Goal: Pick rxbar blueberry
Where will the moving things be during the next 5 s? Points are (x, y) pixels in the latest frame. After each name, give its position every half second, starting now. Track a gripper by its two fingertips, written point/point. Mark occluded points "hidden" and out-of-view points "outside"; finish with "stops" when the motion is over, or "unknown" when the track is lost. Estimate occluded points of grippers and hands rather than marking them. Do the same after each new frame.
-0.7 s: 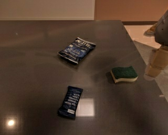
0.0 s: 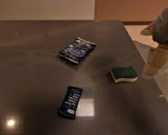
robot gripper: (141, 34)/(147, 78) (121, 36)/(131, 79) (102, 41)/(115, 81) (85, 50)/(104, 89) (73, 60)/(97, 95) (65, 68)/(93, 101) (61, 75)/(92, 104) (58, 79)/(92, 108) (58, 85)/(90, 109) (60, 92)/(86, 108) (65, 98)/(78, 105)

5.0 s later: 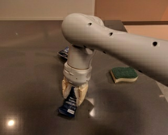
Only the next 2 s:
blue RXBAR snack bar: (71, 101) (73, 94) (76, 87) (73, 71) (71, 55)
robot gripper: (65, 98)/(78, 105) (67, 91)/(80, 99) (70, 84)/(81, 92) (68, 67)/(79, 77) (66, 51)/(76, 62)

